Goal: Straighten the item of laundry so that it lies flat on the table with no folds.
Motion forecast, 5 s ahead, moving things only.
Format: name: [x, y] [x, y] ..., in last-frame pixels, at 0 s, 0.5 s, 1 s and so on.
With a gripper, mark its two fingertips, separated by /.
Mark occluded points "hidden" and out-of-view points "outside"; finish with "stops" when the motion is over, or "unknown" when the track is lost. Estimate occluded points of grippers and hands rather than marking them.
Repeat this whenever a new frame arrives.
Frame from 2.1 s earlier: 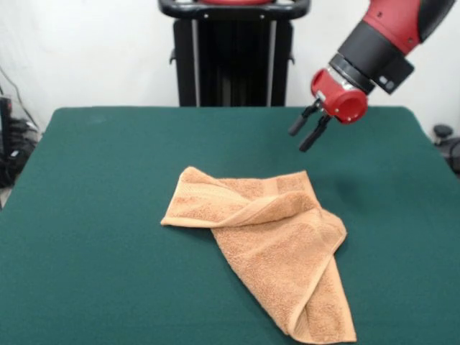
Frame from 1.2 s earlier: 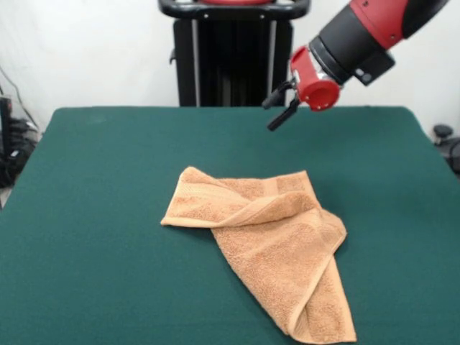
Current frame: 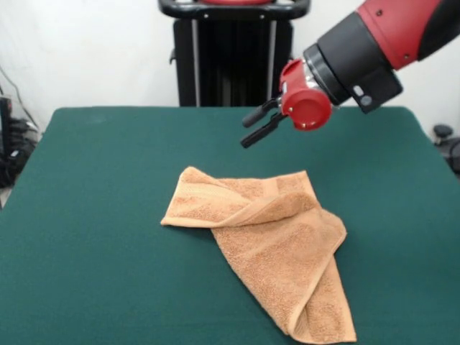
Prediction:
gripper: [240, 143]/[242, 128] [264, 154]/[265, 139] [314, 199]/[315, 183] [348, 228]/[351, 212] [361, 236]/[364, 219] [350, 245]/[353, 227] [341, 248]/[342, 229] [355, 255]/[354, 235] [365, 254]/[364, 233] [364, 246]/[363, 226] [333, 241]/[335, 222]

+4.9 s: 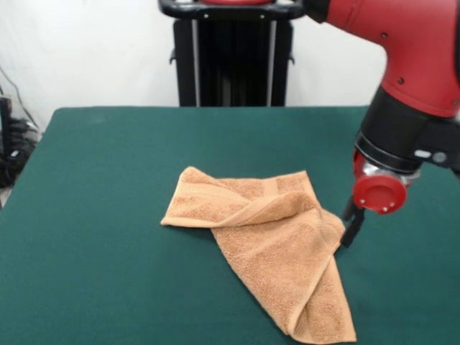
gripper: [344, 243]/[345, 224] [318, 242]/[320, 223] [314, 245]/[316, 226] [321, 249]/[322, 230] [329, 253]/[329, 233] [338, 266]/[337, 246] [317, 281]/[316, 259] [316, 285]/[316, 262] stops

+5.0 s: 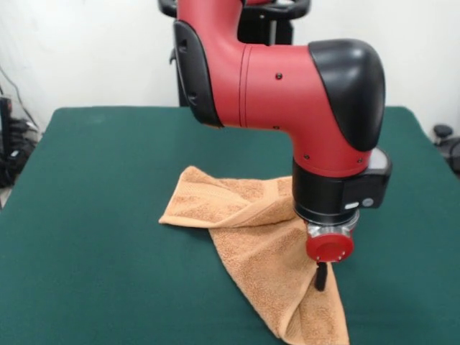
gripper: [318, 287]/[314, 264] [318, 287]/[315, 264] [318, 287]/[315, 264] [318, 287]/[314, 264] [317, 287]/[314, 264] [317, 282]/[316, 259] [340, 271]/[336, 249] [366, 265]/[359, 243] [364, 264]/[357, 242] [365, 264]/[359, 242] [374, 251]/[367, 229]

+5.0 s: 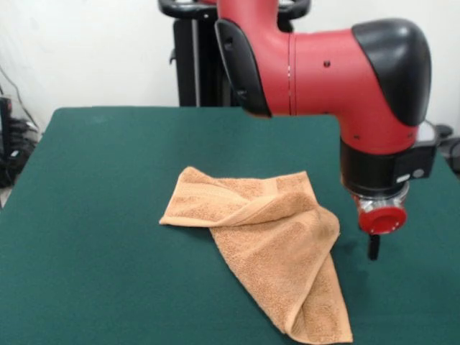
gripper: [374, 251]/[367, 229] [389, 227]/[380, 204] [391, 224]/[382, 201] [400, 220]/[391, 197] [373, 197]/[367, 176] [333, 183]/[331, 162] [336, 180]/[334, 159] [351, 167]/[349, 145] [344, 167]/[341, 146] [323, 170]/[322, 150] [303, 187]/[303, 168]

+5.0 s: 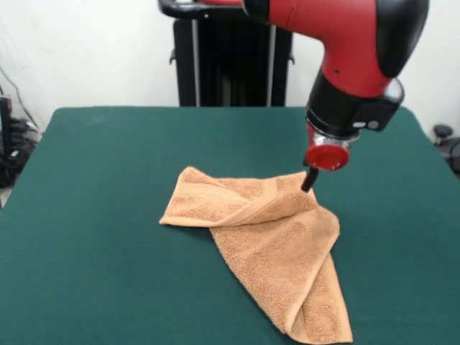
gripper: [306, 194]/[307, 175] [320, 213]/[324, 194] [328, 225]/[334, 207] [336, 227]/[342, 210] [335, 228]/[341, 212] [314, 229]/[321, 212] [254, 239]/[261, 220] [281, 243]/[281, 223] [309, 244]/[304, 224] [308, 246]/[302, 227] [310, 249]/[301, 231]

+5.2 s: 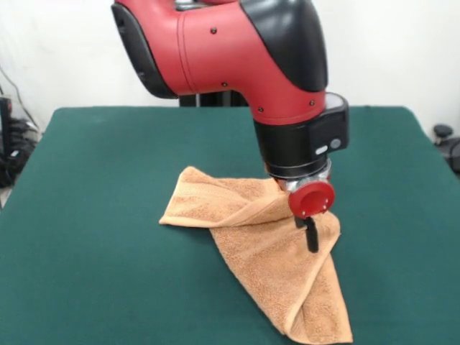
gripper: [312, 250]/[302, 231] [334, 210]/[321, 189] [370, 188]/[352, 165] [375, 190]/[357, 168] [348, 192]/[332, 170] [357, 184]/[342, 162] [374, 177]/[360, 154] [368, 181]/[358, 159] [346, 219]/[336, 198] [332, 236]/[324, 215] [332, 237]/[325, 216]

